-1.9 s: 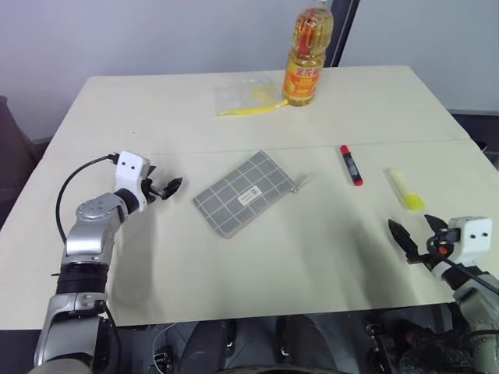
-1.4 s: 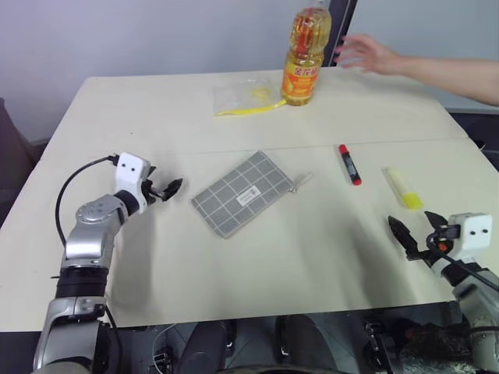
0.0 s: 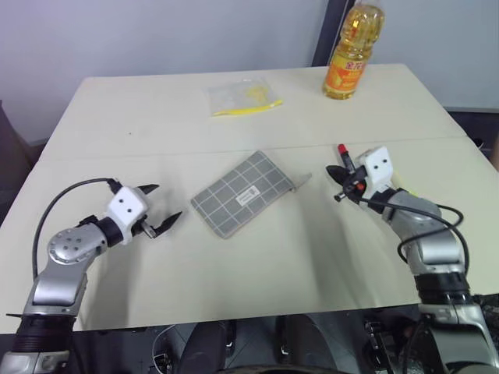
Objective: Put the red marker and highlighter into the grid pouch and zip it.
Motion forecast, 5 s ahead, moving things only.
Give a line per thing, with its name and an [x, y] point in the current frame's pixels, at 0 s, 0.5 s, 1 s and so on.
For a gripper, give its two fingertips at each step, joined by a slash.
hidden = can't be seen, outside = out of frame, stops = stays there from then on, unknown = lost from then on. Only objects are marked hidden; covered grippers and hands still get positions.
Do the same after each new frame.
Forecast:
gray grid pouch: [244, 194] [239, 196] [233, 198] [225, 201] [219, 199] [224, 186] [240, 168] [249, 165] [252, 167] [262, 171] [275, 170]
red marker: [352, 165] [348, 164] [344, 164] [342, 163] [342, 163] [343, 163] [343, 163] [343, 163] hidden [344, 163] [347, 164]
yellow highlighter: [405, 189] [402, 188] [398, 187] [395, 185] [395, 185] [398, 185] stops
cooking oil bottle: [353, 50] [350, 50] [346, 50] [343, 50] [343, 50] [345, 50] [345, 50] [345, 50] [345, 50] [346, 50] [350, 49]
left gripper: [159, 185]/[182, 211] [179, 191]/[196, 220] [198, 197]/[209, 229] [214, 201]/[219, 236] [211, 206]/[215, 229] [211, 199]/[211, 203] [221, 176]/[225, 180] [228, 173]/[232, 177] [233, 175]/[237, 178] [242, 176]/[247, 180] [254, 179]/[257, 183]
right gripper: [326, 167]/[332, 165] [307, 172]/[313, 170] [289, 177]/[293, 174] [270, 183]/[274, 180] [267, 185]/[271, 182] [273, 180]/[278, 178] [307, 168]/[326, 152] [296, 169]/[311, 161] [288, 169]/[293, 166] [264, 183]/[268, 179] [255, 198]/[261, 193]

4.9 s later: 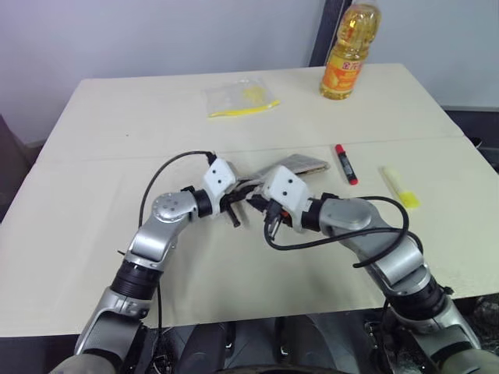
gray grid pouch: [276, 171] [270, 164] [267, 159] [267, 156] [266, 156] [270, 161] [277, 175] [286, 183] [291, 176] [292, 172] [286, 166]
red marker: [346, 164] [348, 164] [350, 164] [348, 166] [336, 168] [322, 173] [310, 191] [296, 193] [296, 179] [297, 175] [292, 168]
yellow highlighter: [401, 187] [403, 187] [404, 188] hidden hidden hidden [405, 188] hidden hidden [399, 191] [342, 190]
cooking oil bottle: [350, 49] [352, 49] [354, 49] [355, 49] [354, 49] [356, 49] [356, 49] [358, 49] [361, 50] stops
left gripper: [255, 180]/[258, 184] [251, 174]/[255, 178] [249, 170]/[253, 173] [249, 169]/[253, 172] [249, 168]/[253, 172] [252, 173]/[255, 177] [258, 185]/[261, 190] [265, 192]/[267, 197] [267, 186]/[271, 191] [268, 183]/[272, 187] [264, 177]/[268, 181]
right gripper: [246, 199]/[250, 196] [290, 194]/[305, 183] [329, 185]/[345, 174] [349, 181]/[357, 175] [345, 185]/[352, 178] [333, 187]/[339, 180] [317, 200]/[322, 192] [315, 200]/[330, 182] [364, 193]/[386, 174] [392, 197]/[407, 190] [342, 202]/[355, 190]

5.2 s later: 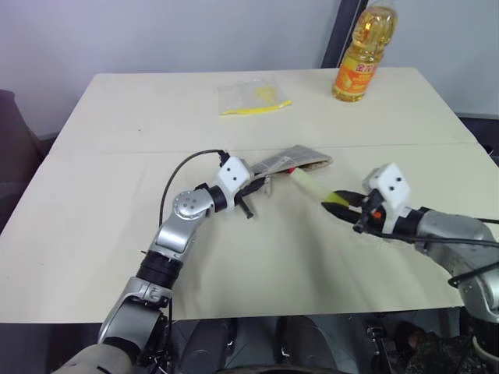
gray grid pouch: [284, 164] [284, 165] [285, 166] [288, 171] [290, 181] [297, 182] [304, 174] stops
red marker: [290, 166] [291, 167] [292, 168] [298, 173] hidden hidden [326, 175] [325, 176] [327, 175] [329, 174] [331, 171]
yellow highlighter: [319, 189] [311, 192] [308, 191] [313, 194] [308, 196] [299, 188] [305, 175] stops
left gripper: [263, 175]/[267, 178] [263, 175]/[267, 179] [264, 176]/[267, 181] [265, 181]/[268, 185] [272, 190]/[275, 196] [277, 189]/[279, 195] [276, 178]/[280, 182] stops
right gripper: [321, 203]/[334, 191] [313, 205]/[325, 194] [311, 204]/[322, 192] [316, 207]/[327, 196] [314, 206]/[310, 187] [301, 209]/[319, 184] [320, 188]/[339, 162] [333, 177]/[337, 172] [331, 177]/[335, 172] [329, 177]/[333, 172] [332, 181]/[338, 176]

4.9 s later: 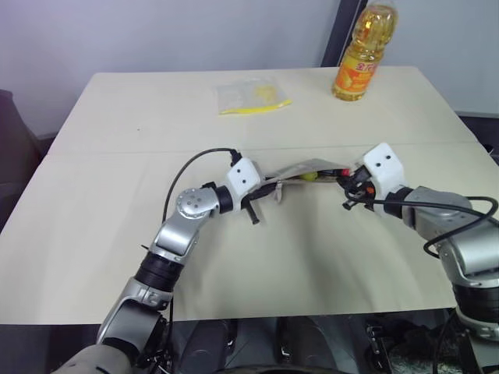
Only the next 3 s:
gray grid pouch: [302, 172] [309, 167] [317, 162] [316, 162] [306, 166] [296, 169] [290, 171]
red marker: [331, 172] [332, 165] [334, 159] [334, 157] hidden hidden hidden
yellow highlighter: [304, 175] [310, 168] [316, 162] [318, 160] hidden hidden hidden
left gripper: [274, 178]/[278, 183] [280, 172]/[284, 177] [286, 166]/[290, 171] [285, 166]/[289, 170] [278, 170]/[282, 175] [270, 175]/[274, 180] [266, 177]/[270, 182]
right gripper: [336, 180]/[341, 175] [316, 185]/[325, 178] [296, 189]/[309, 181] [298, 186]/[312, 178] [321, 182]/[331, 176] [344, 178]/[350, 175] [351, 178]/[355, 175]

